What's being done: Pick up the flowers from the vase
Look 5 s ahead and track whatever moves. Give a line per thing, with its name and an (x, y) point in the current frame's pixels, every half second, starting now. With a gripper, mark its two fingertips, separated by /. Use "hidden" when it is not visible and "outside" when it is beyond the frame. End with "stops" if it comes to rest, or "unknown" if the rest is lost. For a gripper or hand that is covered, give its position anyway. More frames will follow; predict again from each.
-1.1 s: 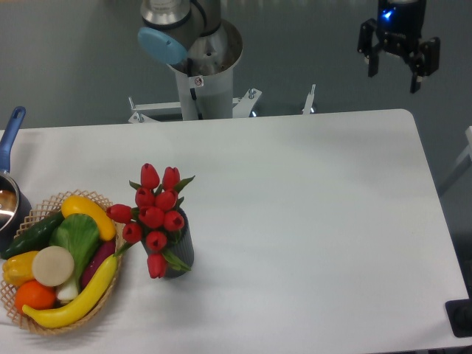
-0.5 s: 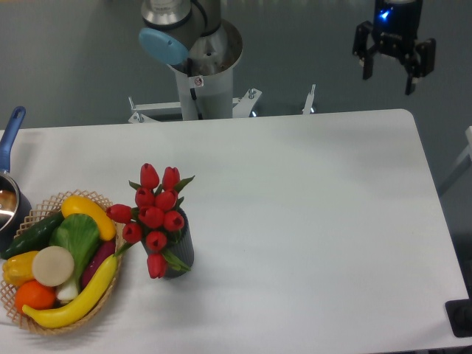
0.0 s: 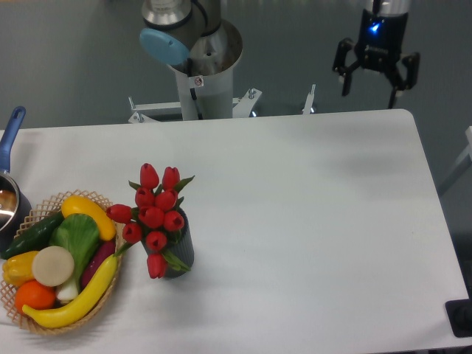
red tulip bouquet: (153, 219) (153, 219) (153, 219) (153, 219) (153, 219) (153, 219) (153, 219) (152, 218) (155, 219) (159, 211) (155, 193)
gripper: (390, 105)/(347, 94) (343, 136)/(302, 120) (291, 170)/(255, 148) (240, 197)/(210, 168) (210, 209)/(181, 175) (193, 230)/(165, 195) (180, 238)/(155, 202) (169, 236)/(150, 210) (169, 234)/(157, 218) (164, 226)/(151, 209) (164, 211)/(150, 195)

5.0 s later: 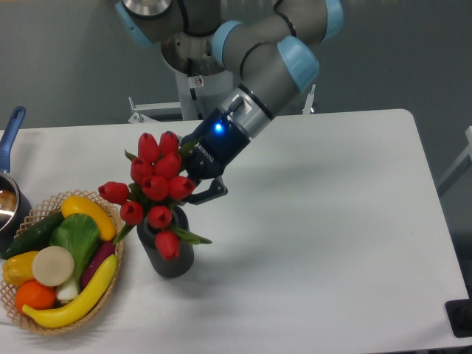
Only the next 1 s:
red tulip bouquet: (155, 193) (160, 166) (176, 137)
gripper: (164, 211)/(150, 195) (172, 190)/(154, 174) (175, 165)/(155, 149)

